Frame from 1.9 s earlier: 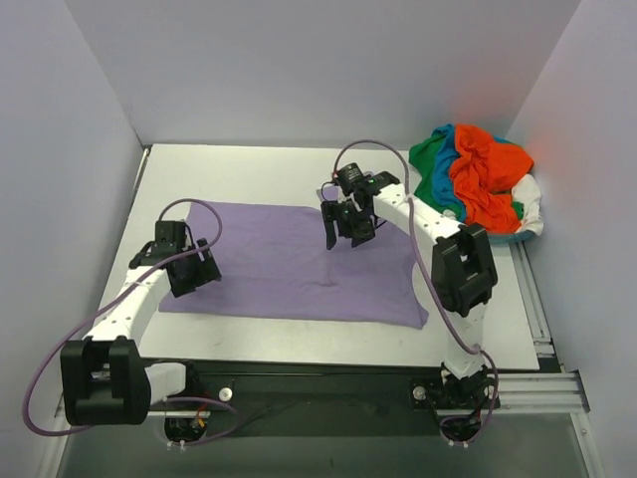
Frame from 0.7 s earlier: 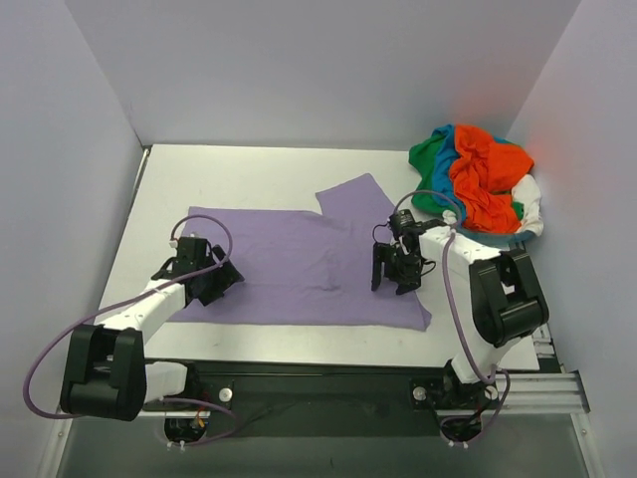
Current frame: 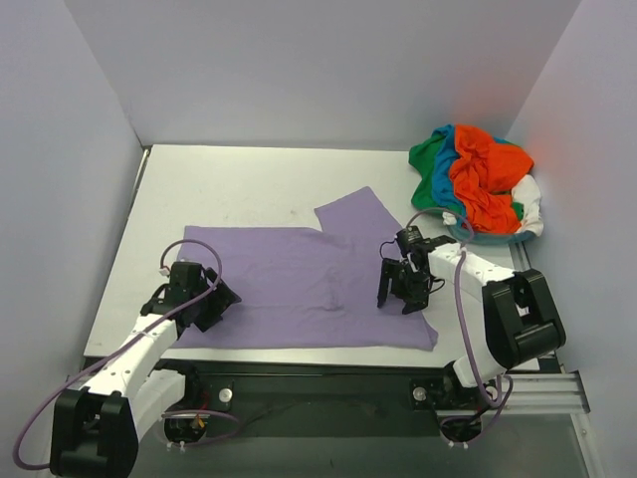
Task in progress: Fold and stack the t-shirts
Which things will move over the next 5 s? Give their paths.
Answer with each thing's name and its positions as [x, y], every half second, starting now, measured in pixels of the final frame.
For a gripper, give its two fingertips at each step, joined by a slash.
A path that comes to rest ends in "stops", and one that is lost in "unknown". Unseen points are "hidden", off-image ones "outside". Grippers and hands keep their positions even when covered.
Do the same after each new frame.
robot's left gripper: [221, 317]/[239, 299] [222, 322]/[240, 304] [209, 296]/[231, 280] [203, 264]/[226, 250] [206, 247]/[227, 234] [209, 229]/[231, 217] [205, 230]/[225, 217] [199, 230]/[220, 217] [189, 232]/[205, 222] [190, 229]/[198, 224] [189, 230]/[196, 227]
robot's right gripper: [380, 305]/[405, 311] [384, 320]/[410, 328] [385, 282]/[412, 289] [380, 223]/[402, 226] [379, 200]/[399, 203] [373, 197]/[392, 202] [369, 196]/[385, 200] [368, 200]/[374, 201] [376, 201]/[379, 202] [380, 204]/[383, 204] [380, 205]/[383, 205]

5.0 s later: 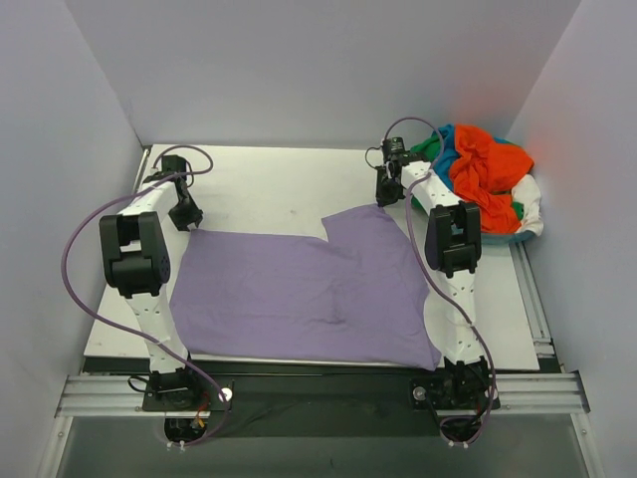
purple t-shirt: [309, 292] [309, 292] [309, 279] [309, 255] [306, 258] [304, 265] [303, 271] stops
robot's left gripper: [189, 230]/[195, 227] [194, 231]/[194, 231] [200, 221]/[200, 221] [206, 185]/[206, 185] [207, 202]/[207, 202] [195, 208]/[195, 208] [189, 217]/[189, 217] [187, 232]/[187, 232] [176, 241]/[183, 238] [178, 238]/[188, 234] [210, 238]/[219, 234]
robot's right gripper: [380, 205]/[383, 205] [382, 205]/[385, 205] [390, 191]/[393, 192] [400, 163]/[403, 164] [405, 169]/[408, 171] [407, 207]/[410, 209] [413, 233]/[416, 235] [412, 259]/[415, 261] [404, 284]/[407, 285] [396, 300]/[411, 304] [372, 260]/[388, 263]

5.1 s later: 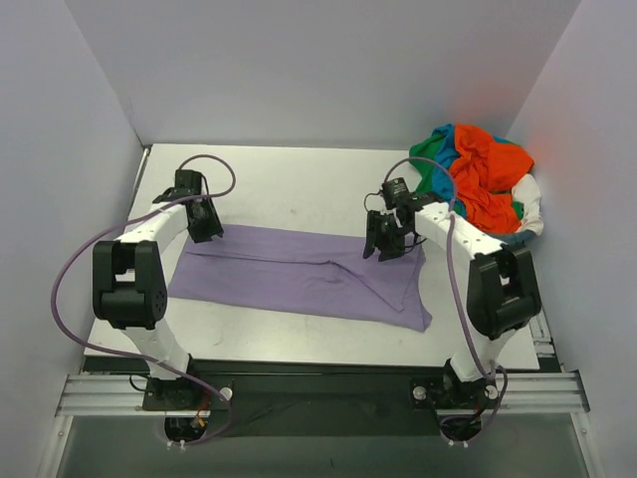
robot's left gripper: [211, 239]/[221, 235] [212, 238]/[221, 234] [207, 239]/[217, 235] [202, 244]/[211, 240] [203, 251]/[213, 247] [203, 253]/[212, 249] [202, 256]/[212, 252] [202, 256]/[212, 252] [203, 256]/[213, 252] [215, 236]/[225, 232] [219, 247]/[228, 244]
robot's right gripper: [365, 257]/[379, 259] [356, 252]/[368, 254] [357, 258]/[362, 259] [352, 260]/[355, 260] [346, 269]/[350, 269] [336, 280]/[340, 280] [328, 278]/[342, 276] [343, 262]/[357, 262] [351, 283]/[365, 283] [368, 277]/[384, 279] [370, 276]/[385, 278]

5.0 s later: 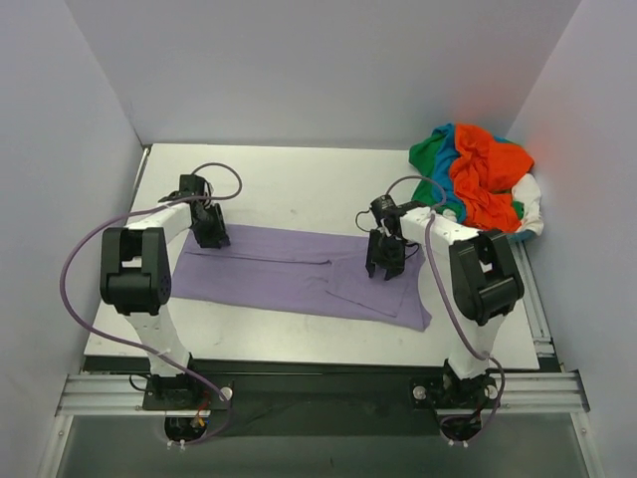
purple t-shirt: [302, 275] [297, 270] [293, 268] [291, 267] [285, 259] [282, 254] [284, 255] [286, 257] [303, 259] [319, 261] [322, 261]
robot's left gripper: [219, 247]/[228, 244] [203, 269]/[212, 265] [208, 269]/[218, 265] [233, 266]/[242, 261] [230, 261]/[239, 257] [218, 279]/[227, 275] [222, 287]/[231, 282] [237, 295]/[245, 290] [265, 310]/[274, 305] [312, 314]/[321, 309] [311, 306]/[320, 301]
robot's right gripper: [371, 276]/[386, 279] [359, 244]/[373, 246] [351, 216]/[365, 218] [363, 249]/[377, 251] [359, 241]/[373, 244] [345, 210]/[358, 215] [347, 221]/[360, 225] [352, 226]/[365, 231] [354, 209]/[366, 213] [360, 199]/[372, 203] [363, 202]/[376, 206]

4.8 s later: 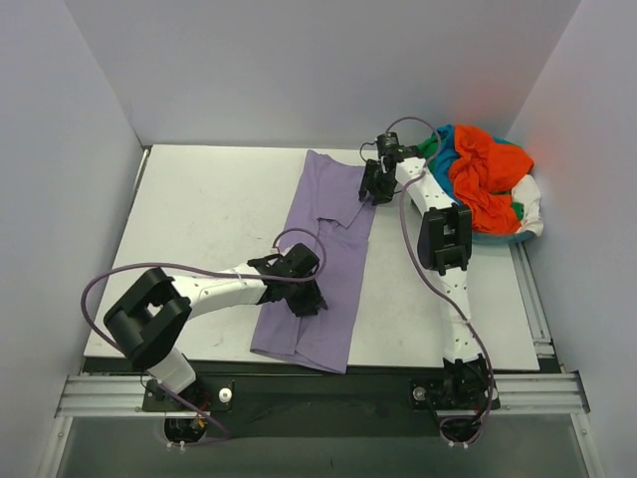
purple t-shirt: [322, 261] [322, 261] [322, 261] [322, 261] [323, 261] [324, 261] [324, 262] [326, 263] [329, 265] [333, 272] [336, 278]
robot's left gripper: [317, 311]/[326, 306] [267, 309]/[277, 304] [246, 328]/[257, 325] [244, 327]/[255, 325] [244, 326]/[255, 323] [246, 339]/[257, 336] [250, 354]/[261, 351] [264, 350]/[265, 350] [269, 352]/[269, 352] [276, 360]/[276, 360] [277, 364]/[277, 364]
robot's right gripper: [361, 200]/[374, 204] [354, 219]/[369, 223] [344, 335]/[361, 336] [340, 364]/[356, 367] [337, 367]/[347, 369] [347, 368]/[351, 369] [349, 369]/[353, 370] [351, 369]/[355, 370] [357, 370]/[362, 371] [370, 377]/[374, 377] [372, 397]/[377, 397]

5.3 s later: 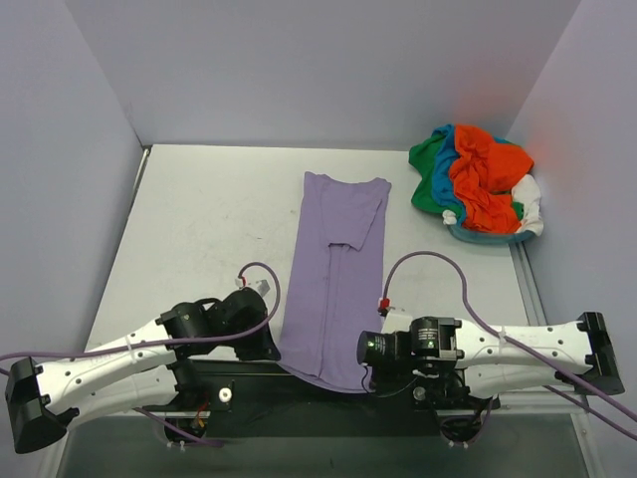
purple t-shirt: [337, 282] [340, 267] [341, 258] [342, 253] stops
robot's left gripper: [278, 356]/[278, 356] [284, 327]/[284, 327] [292, 299]/[292, 299] [301, 270]/[301, 270] [305, 253]/[305, 253] [303, 243]/[303, 243] [294, 243]/[310, 237] [291, 271]/[308, 267] [317, 288]/[333, 287] [325, 293]/[339, 293] [320, 302]/[335, 303]
robot's right gripper: [371, 384]/[376, 385] [378, 346]/[383, 347] [387, 312]/[392, 314] [388, 278]/[392, 279] [387, 260]/[392, 261] [384, 250]/[388, 250] [369, 244]/[393, 247] [362, 258]/[386, 260] [344, 267]/[366, 270] [339, 250]/[360, 255] [334, 221]/[354, 227]

